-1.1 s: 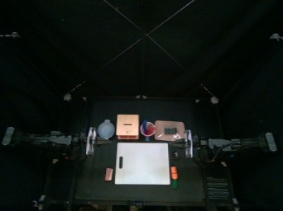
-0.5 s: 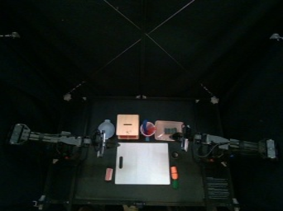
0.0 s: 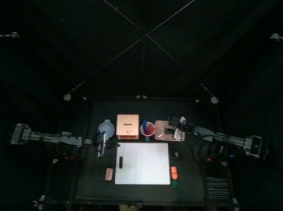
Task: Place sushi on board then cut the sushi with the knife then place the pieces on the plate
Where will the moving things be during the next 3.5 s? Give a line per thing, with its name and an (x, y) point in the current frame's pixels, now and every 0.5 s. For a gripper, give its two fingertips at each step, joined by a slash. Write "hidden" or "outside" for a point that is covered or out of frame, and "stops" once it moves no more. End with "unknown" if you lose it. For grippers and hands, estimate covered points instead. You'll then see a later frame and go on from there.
dark green sushi roll: (171, 131) (171, 131) (171, 131) (170, 131) (169, 131) (167, 135) (163, 141) (161, 147)
right gripper: (165, 130)/(165, 129) (168, 134)/(171, 126) (168, 135)/(171, 127) (168, 135)/(170, 128) (168, 134)/(170, 128) (166, 138)/(168, 132) (162, 145)/(164, 139) (159, 150)/(161, 144)

